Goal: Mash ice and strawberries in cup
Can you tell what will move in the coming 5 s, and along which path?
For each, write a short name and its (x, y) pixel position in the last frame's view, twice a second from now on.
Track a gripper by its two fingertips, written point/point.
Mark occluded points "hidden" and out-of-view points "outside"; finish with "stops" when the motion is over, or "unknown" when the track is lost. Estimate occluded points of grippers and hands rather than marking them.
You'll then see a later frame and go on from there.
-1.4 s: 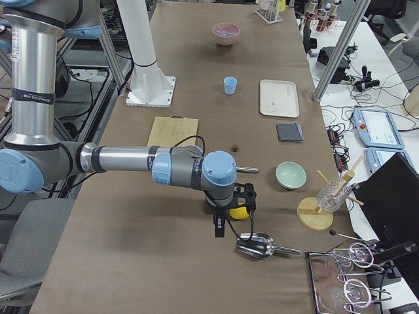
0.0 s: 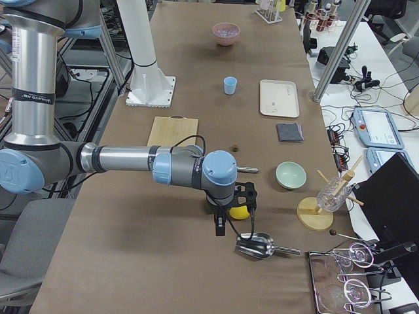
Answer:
robot's left gripper: outside outside outside outside outside outside outside outside outside (248, 4)/(249, 8) (239, 14)/(241, 19)

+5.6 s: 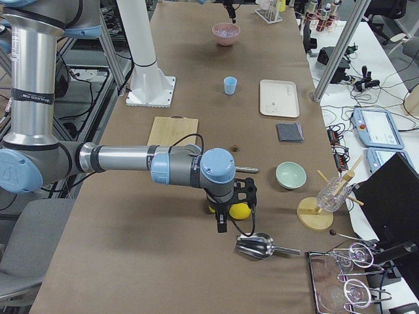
clear ice cube: (227, 34) (227, 34) (227, 34) (227, 34) (227, 34) (227, 34) (227, 34) (227, 34) (227, 33) (230, 30) (233, 27)
robot's left gripper: (233, 19)/(236, 24) (229, 22)/(232, 27) (228, 26)/(230, 31) (228, 28)/(230, 32) (228, 29)/(230, 33) (228, 30)/(229, 34) (227, 31)/(228, 35) (227, 32)/(229, 35) (228, 33)/(229, 35) (228, 32)/(229, 34) (231, 25)/(232, 27)
robot's right gripper: (221, 202)/(222, 227) (223, 199)/(225, 224) (227, 196)/(228, 221) (227, 194)/(228, 219) (227, 194)/(228, 219) (227, 194)/(228, 219) (226, 195)/(227, 220) (226, 195)/(228, 220) (227, 194)/(228, 219) stops

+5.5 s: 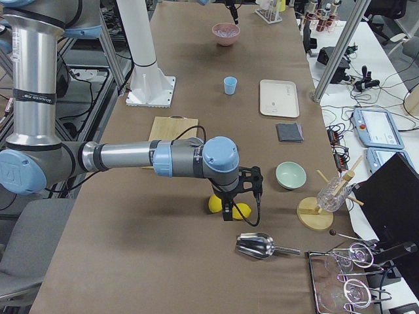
clear ice cube: (237, 24) (244, 29) (246, 47) (243, 63) (239, 68) (235, 74) (232, 77) (231, 79) (230, 80) hidden hidden
robot's left gripper: (237, 23)/(238, 25) (248, 32)/(249, 32) (248, 53)/(249, 54) (245, 64)/(246, 66) (238, 70)/(239, 72) (235, 75)/(235, 77) (234, 76)/(234, 78) (232, 78)/(232, 81) (235, 70)/(236, 75) (243, 47)/(246, 52) (248, 33)/(251, 39)

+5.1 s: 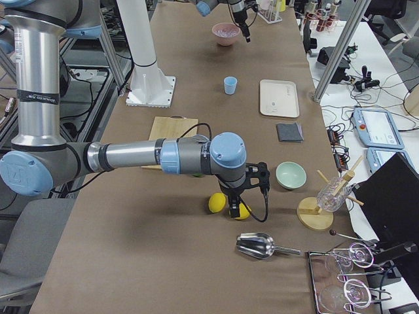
robot's left gripper: (248, 31)/(252, 37) (246, 21)/(249, 28) (239, 21)/(240, 28) (232, 21)/(235, 27) (229, 21)/(234, 27) (226, 25)/(231, 31) (223, 29)/(228, 35) (222, 30)/(227, 35) (221, 31)/(225, 35) (220, 32)/(224, 37) (218, 33)/(222, 38)
robot's right gripper: (235, 186)/(237, 211) (241, 180)/(243, 204) (239, 178)/(241, 202) (238, 178)/(240, 202) (238, 178)/(240, 201) (237, 177)/(239, 201) (237, 177)/(239, 199) stops

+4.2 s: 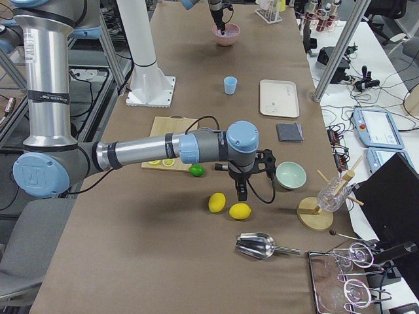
clear ice cube: (220, 35) (220, 35) (220, 35) (219, 35) (219, 35) (226, 34) (237, 32) (239, 46) (238, 64) (235, 71) (232, 76)
robot's left gripper: (221, 31)/(225, 36) (219, 33)/(223, 38) (217, 34)/(221, 39) (217, 36)/(220, 40) (220, 36)/(221, 37) (225, 30)/(226, 31) (236, 28)/(237, 29) (246, 46)/(248, 46) (240, 64)/(241, 65) (236, 72)/(237, 73) (232, 76)/(233, 77)

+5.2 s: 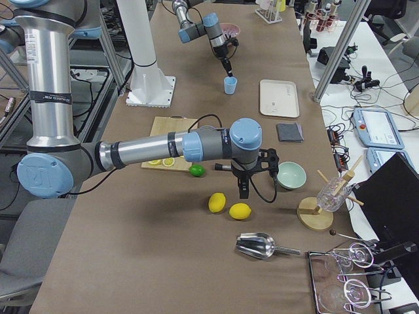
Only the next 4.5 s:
robot's left gripper: (232, 76)/(233, 77) (234, 68)/(237, 71) (241, 43)/(243, 50) (236, 26)/(237, 34) (232, 22)/(231, 30) (232, 26)/(232, 32) (231, 29)/(230, 34) (231, 32)/(230, 37) stops

